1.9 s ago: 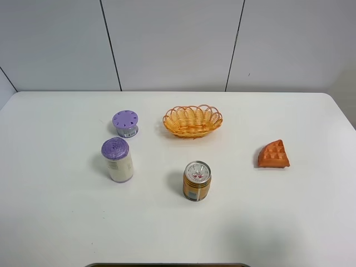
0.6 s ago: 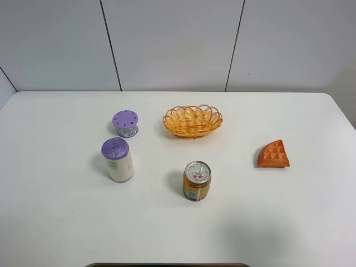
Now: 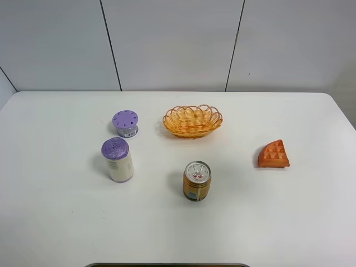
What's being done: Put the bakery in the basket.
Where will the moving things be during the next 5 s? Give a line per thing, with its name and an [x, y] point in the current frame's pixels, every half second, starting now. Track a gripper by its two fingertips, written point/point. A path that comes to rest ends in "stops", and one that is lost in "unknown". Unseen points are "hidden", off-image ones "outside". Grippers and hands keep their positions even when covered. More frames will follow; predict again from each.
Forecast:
orange waffle wedge: [274, 155] [274, 155] [274, 155] [274, 155] [274, 155] [276, 155] [277, 155] [276, 154] [275, 154] [271, 120] [249, 109]
black robot gripper: outside [299, 112]/[351, 116] [280, 127]/[326, 131] [262, 143]/[302, 147] [258, 152]/[295, 155] [259, 157]/[292, 157] [260, 161]/[290, 159] [260, 160]/[289, 159] [259, 160]/[288, 159] [254, 125]/[285, 125] [233, 114]/[263, 113]

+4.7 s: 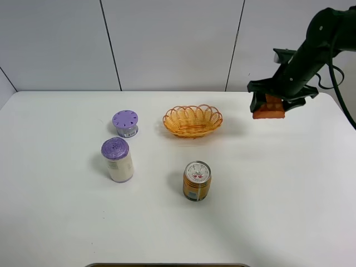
orange waffle wedge: [269, 106] [238, 111] [207, 116] [193, 119] stops
black robot gripper: [252, 112]/[284, 111] [222, 115]/[252, 114] [193, 119]/[220, 116] [179, 122]/[205, 119] [177, 124]/[204, 123] [177, 119]/[206, 119] [190, 98]/[222, 96] [228, 75]/[267, 67] [283, 85]/[329, 76] [352, 116]/[355, 116] outside

